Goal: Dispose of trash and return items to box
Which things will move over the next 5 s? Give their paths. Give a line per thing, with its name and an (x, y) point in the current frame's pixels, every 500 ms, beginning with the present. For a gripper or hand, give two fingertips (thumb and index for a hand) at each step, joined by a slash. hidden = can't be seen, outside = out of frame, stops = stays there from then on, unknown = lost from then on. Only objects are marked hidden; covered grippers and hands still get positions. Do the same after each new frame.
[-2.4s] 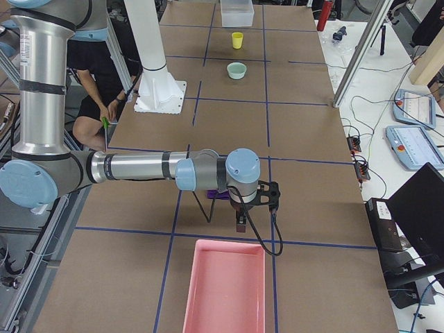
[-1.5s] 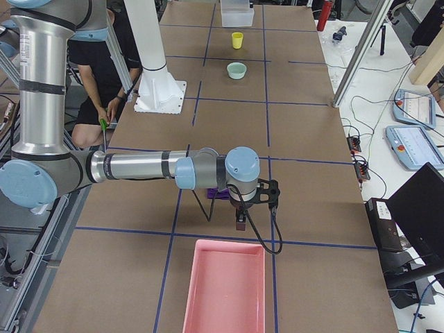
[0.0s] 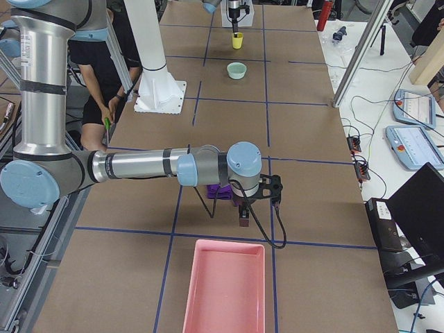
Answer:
yellow cup: (237, 40) (238, 40) (239, 37) (241, 29) (246, 20) (254, 6) hidden hidden hidden hidden (244, 0)
hand on the right: (110, 112)/(112, 119) (107, 111)/(106, 115) (105, 110)/(102, 113) stops
robot's left gripper: (234, 35)/(235, 39) (235, 39)/(236, 40) (236, 39)/(236, 39) (236, 34)/(236, 34) (245, 19)/(245, 19) (255, 2)/(255, 3) outside outside outside outside outside
robot's right gripper: (246, 197)/(245, 221) (246, 195)/(245, 220) (247, 191)/(247, 215) (248, 174)/(251, 196) (249, 163)/(251, 184) (250, 166)/(251, 185) (250, 165)/(251, 184) (245, 173)/(246, 191) (240, 177)/(240, 194) (235, 182)/(234, 200) (233, 186)/(232, 201)

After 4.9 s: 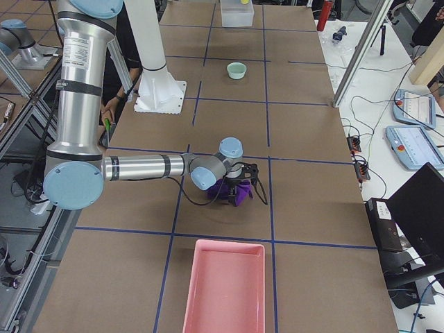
yellow cup: (244, 0) (245, 1) (246, 2) (243, 6) (242, 9) (240, 13) (239, 15) (239, 15) (239, 15) hidden hidden
purple cloth: (230, 191) (231, 190) (235, 189) (250, 177) (253, 175) (256, 174) (255, 188) (244, 236) (234, 278) (228, 290) (228, 290)
robot's left gripper: outside outside outside/(245, 0) (242, 8)/(242, 8) (240, 12)/(239, 12) (242, 9)/(240, 13) outside/(249, 5) (252, 5)/(252, 11) (246, 22)/(247, 25) (238, 43)/(241, 46) (231, 61)/(234, 65)
robot's right gripper: (233, 185)/(233, 202) (234, 190)/(233, 196) (239, 184)/(239, 185) (250, 168)/(250, 169) (256, 155)/(256, 156) (260, 153)/(260, 154) (261, 174)/(261, 175) (250, 225)/(251, 226) (235, 273)/(235, 275) (231, 273)/(235, 287) (234, 251)/(236, 279)

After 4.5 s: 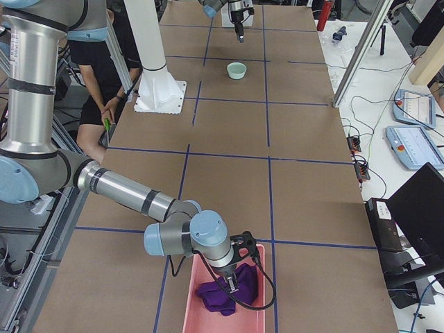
pale green bowl: (237, 71) (237, 71) (237, 71) (236, 71) (241, 60) (248, 47) (251, 32) (253, 17) (254, 2) (249, 3) (242, 6)
robot's left gripper: (239, 42)/(241, 44) (231, 60)/(235, 64) (230, 65)/(234, 70) (232, 69)/(233, 70) (235, 62)/(235, 62) (246, 45)/(246, 45) (253, 29)/(253, 29) (258, 10)/(258, 11) outside outside outside
robot's right gripper: (231, 274)/(235, 287) (233, 253)/(236, 281) (240, 221)/(239, 246) (242, 188)/(240, 210) (249, 176)/(245, 197) (249, 176)/(246, 197) (247, 189)/(245, 211) (240, 207)/(239, 231) (240, 208)/(239, 233) (241, 204)/(241, 229) (241, 203)/(241, 228)

